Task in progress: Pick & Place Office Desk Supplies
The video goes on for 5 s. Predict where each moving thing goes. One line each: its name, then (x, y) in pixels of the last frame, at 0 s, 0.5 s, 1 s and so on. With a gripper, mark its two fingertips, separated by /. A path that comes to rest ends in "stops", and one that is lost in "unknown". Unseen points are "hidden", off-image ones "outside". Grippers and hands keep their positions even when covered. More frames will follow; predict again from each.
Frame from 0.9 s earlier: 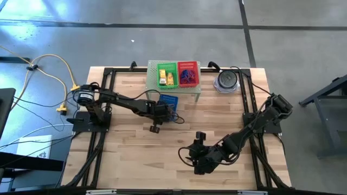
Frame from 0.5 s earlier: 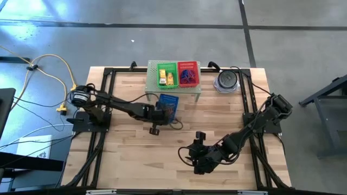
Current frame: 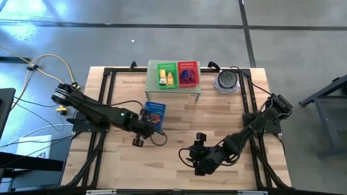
blue plastic basket with orange bands: (153, 116) (140, 102) (146, 80) (148, 79) stops
robot's left gripper: (151, 129)/(151, 129) (139, 116)/(139, 116) (146, 93)/(146, 93) (149, 93)/(149, 93) (150, 91)/(150, 91) (150, 91)/(150, 92) (153, 89)/(152, 93) (157, 88)/(157, 92) (161, 87)/(161, 92) (137, 104)/(136, 109) (128, 106)/(128, 106)
robot's right gripper: (186, 158)/(187, 149) (186, 157)/(186, 149) (186, 157)/(186, 149) (185, 157)/(186, 149) (185, 157)/(186, 149) (185, 157)/(186, 149) (185, 157)/(186, 149) (185, 157)/(186, 149) (186, 158)/(186, 149) (180, 152)/(181, 144) (190, 142)/(190, 141)

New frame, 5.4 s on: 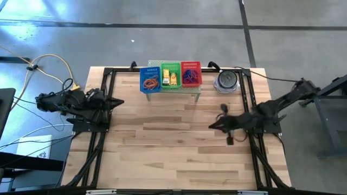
robot's left gripper: (125, 102)/(125, 102) (133, 107)/(133, 107) (134, 112)/(134, 112) (137, 114)/(137, 114) (137, 113)/(137, 113) (137, 113)/(137, 113) (136, 111)/(136, 111) (135, 109)/(135, 109) (137, 113)/(137, 113) stops
robot's right gripper: (207, 128)/(207, 128) (214, 121)/(214, 121) (214, 123)/(214, 123) (214, 123)/(214, 123) (213, 115)/(213, 115) (213, 113)/(213, 113) (213, 109)/(213, 109) stops

